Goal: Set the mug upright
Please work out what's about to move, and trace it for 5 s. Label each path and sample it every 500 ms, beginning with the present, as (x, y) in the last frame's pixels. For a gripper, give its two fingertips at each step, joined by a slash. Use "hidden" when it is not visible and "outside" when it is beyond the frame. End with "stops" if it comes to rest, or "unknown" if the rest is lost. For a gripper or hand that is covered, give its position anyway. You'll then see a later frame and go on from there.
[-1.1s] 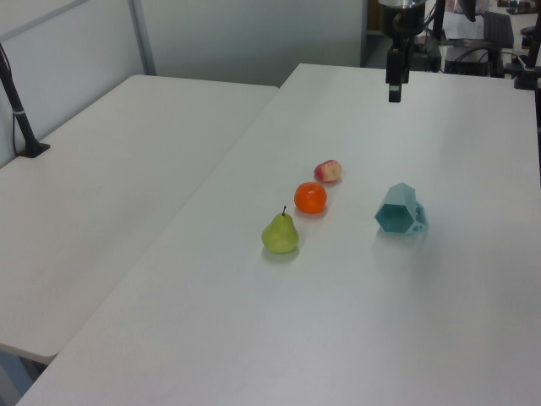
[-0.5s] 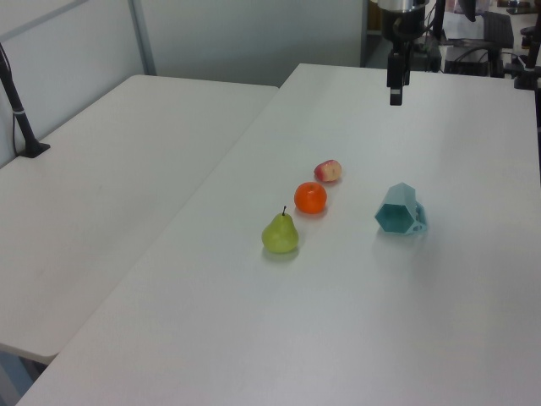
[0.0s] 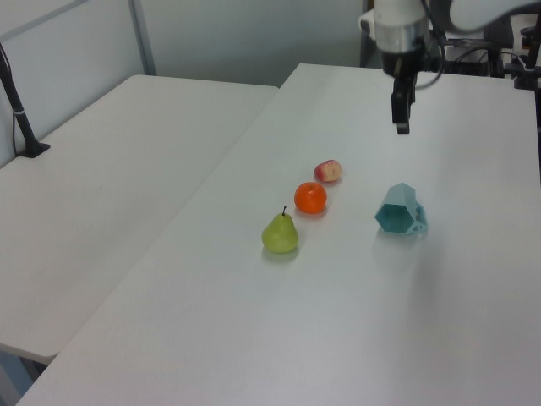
teal hexagonal mug: (401, 210) (401, 210) (401, 210) (401, 210) (402, 203) (405, 181) (394, 191) (378, 214) (374, 223) stops
gripper: (408, 103)/(401, 131) (410, 136)/(403, 173) (405, 172)/(396, 212) (407, 183)/(399, 216) (410, 188)/(408, 197) (409, 160)/(408, 163) (396, 181)/(395, 184) (374, 199)/(374, 202) (371, 212)/(371, 215) (372, 199)/(370, 217) (383, 137)/(376, 159)

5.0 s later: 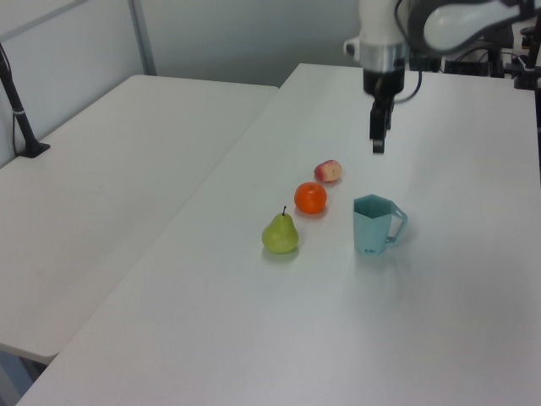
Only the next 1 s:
gripper: (384, 131)/(377, 153) (405, 89)/(394, 107) (416, 80)/(404, 98)

